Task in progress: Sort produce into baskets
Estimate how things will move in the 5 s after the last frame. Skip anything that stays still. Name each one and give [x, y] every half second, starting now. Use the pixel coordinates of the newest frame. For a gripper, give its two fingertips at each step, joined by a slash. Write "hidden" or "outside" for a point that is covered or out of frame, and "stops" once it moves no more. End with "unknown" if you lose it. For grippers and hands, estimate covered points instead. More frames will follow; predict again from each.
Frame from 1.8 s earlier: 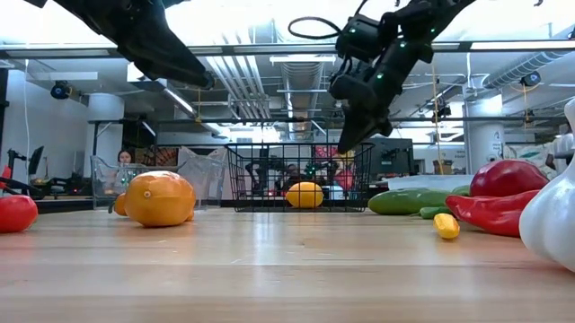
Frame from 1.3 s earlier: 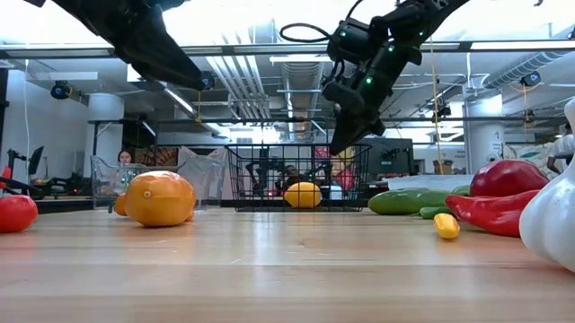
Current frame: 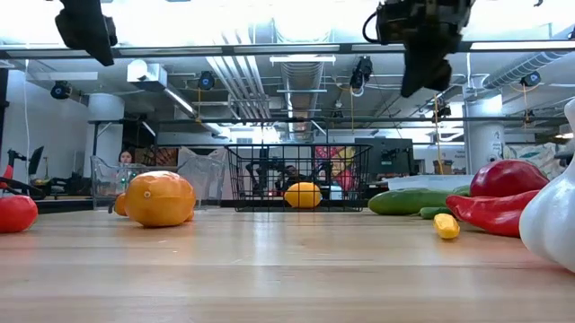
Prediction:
orange carrot: [151, 207] [151, 207] [151, 207] [151, 207] [151, 207] [151, 207] [151, 208] [151, 207] [162, 168] [173, 121] [162, 119]
robot's left gripper: [108, 62]/[101, 39] [115, 72]/[104, 54] [124, 87]/[103, 78] [132, 141]/[116, 140] [148, 159]/[131, 164] [150, 180]/[134, 190] [150, 205]/[134, 219] [149, 204]/[141, 211] [151, 178]/[147, 181] [177, 103]/[175, 106] [154, 120]/[153, 123]
robot's right gripper: [407, 95]/[407, 96] [422, 98]/[422, 98] [395, 89]/[395, 89] [379, 98]/[380, 105] [374, 92]/[375, 104] [373, 92]/[375, 104] [373, 91]/[374, 103] [373, 91]/[374, 103] [369, 88]/[371, 100] [355, 74]/[356, 87] [353, 72]/[354, 85]

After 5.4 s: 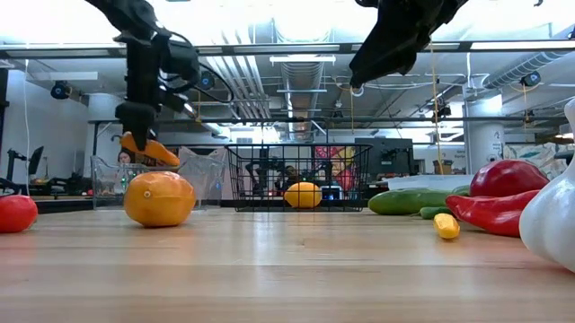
small green pepper: [438, 213] [438, 213] [438, 213] [438, 213] [438, 213] [438, 213] [438, 213] [438, 213] [438, 212] [434, 210] [419, 198]
robot's left gripper: [144, 145]/[143, 147] [153, 161]/[151, 163] [153, 167]/[151, 169] [158, 164]/[156, 168] [174, 132]/[176, 131] [192, 92]/[193, 86] [190, 79]/[191, 71] [186, 89]/[188, 83] stops
robot's right gripper: [351, 70]/[352, 83] [352, 71]/[352, 83] [351, 69]/[352, 83] [351, 69]/[352, 83] [346, 64]/[348, 79] [350, 70]/[355, 87] [416, 143]/[409, 146] [432, 196]/[422, 191] [434, 216]/[425, 210] [429, 216]/[426, 214] [404, 200]/[404, 200]

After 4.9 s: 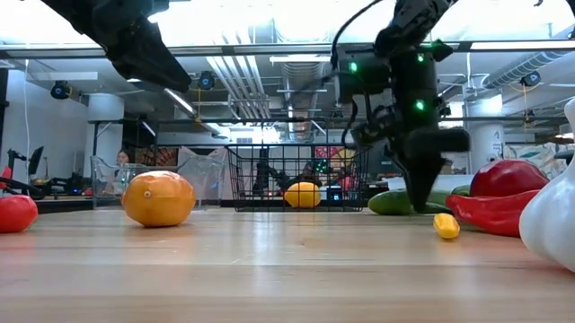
small green pepper: [431, 208] [379, 159] [381, 129] [426, 157] hidden hidden hidden hidden hidden hidden hidden
robot's left gripper: [187, 88]/[189, 83] [187, 88]/[189, 83] [189, 84]/[192, 78] [189, 84]/[192, 78] [191, 83]/[193, 76] [191, 83]/[194, 76] [191, 83]/[194, 76] [197, 76]/[199, 70] [203, 65]/[206, 60] [191, 97]/[191, 88] [184, 104]/[192, 84]
robot's right gripper: [417, 208]/[417, 208] [358, 146]/[358, 146] [372, 126]/[372, 126] [425, 163]/[425, 163] [423, 181]/[424, 180] [428, 185]/[431, 184] [416, 178]/[425, 175] [366, 137]/[371, 138] [352, 114]/[356, 118] [332, 62]/[336, 71] [338, 53]/[341, 64]

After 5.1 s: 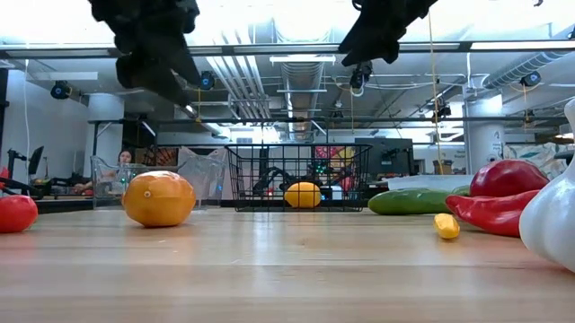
dark red pomegranate: [509, 189] [509, 189] [509, 189] [509, 189] [509, 189] [509, 189] [509, 189] [509, 189] [514, 189] [473, 131] [372, 80]
robot's left gripper: [187, 104]/[197, 84] [181, 116]/[194, 105] [180, 113]/[189, 104] [187, 110]/[191, 105] [192, 107]/[193, 107] [190, 109]/[192, 109] [191, 108]/[194, 110] [193, 108]/[195, 109] [193, 107]/[197, 108] [197, 104]/[203, 105] [199, 94]/[207, 94]
robot's right gripper: [339, 53]/[342, 65] [367, 79]/[370, 90] [460, 106]/[465, 115] [496, 112]/[519, 126] [492, 127]/[532, 136] [476, 153]/[518, 155] [479, 174]/[526, 176] [481, 199]/[532, 203] [489, 199]/[532, 203] [454, 136]/[493, 155] [339, 65]/[361, 89]

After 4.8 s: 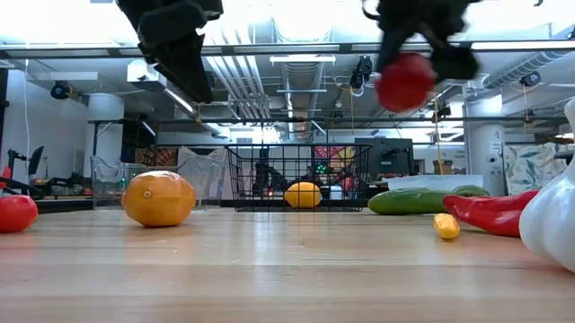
dark red pomegranate: [405, 83] [323, 76] [309, 114] [325, 156] [326, 165] [331, 179] [337, 192] stops
robot's left gripper: [201, 100]/[209, 101] [192, 87]/[197, 84] [155, 97]/[162, 101] [147, 99]/[156, 103] [150, 97]/[159, 102] [151, 97]/[160, 101] [154, 96]/[163, 100] [169, 94]/[178, 94] [200, 78]/[206, 72] [211, 67]/[219, 55] [212, 24]/outside
robot's right gripper: [376, 74]/[402, 102] [306, 72]/[324, 88] [297, 114]/[315, 122] [314, 157]/[331, 159] [316, 172]/[332, 172] [315, 173]/[333, 172] [310, 147]/[328, 149] [313, 77]/[324, 89] [387, 61]/[371, 79] [425, 76]/[409, 103] [483, 113]/[423, 131]

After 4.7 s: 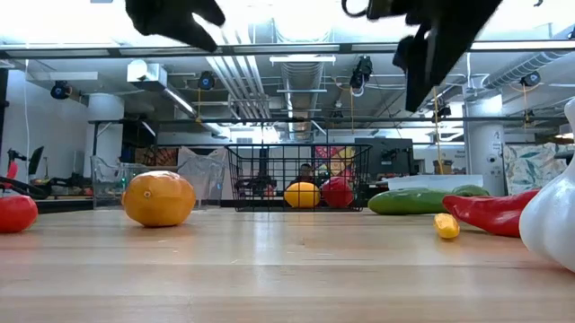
yellow baby corn: [447, 226] [447, 226] [447, 226] [443, 226] [428, 218] [392, 167] [370, 119] [411, 138] [434, 172] hidden hidden
robot's left gripper: [215, 47]/[221, 23] [215, 18]/outside [215, 18]/outside [214, 24]/outside [214, 24]/outside [214, 24]/outside [214, 24]/outside [214, 24]/outside [214, 24]/outside [213, 25]/outside [207, 34]/outside
robot's right gripper: [440, 83]/[414, 109] [493, 133]/[418, 146] [498, 226]/[435, 217] [472, 236]/[432, 228] [451, 231]/[445, 230] [401, 169]/[399, 169] [380, 120]/[380, 120] [416, 141]/[417, 141] [436, 175]/[437, 174] [431, 178]/[438, 175] [416, 163]/[427, 161]

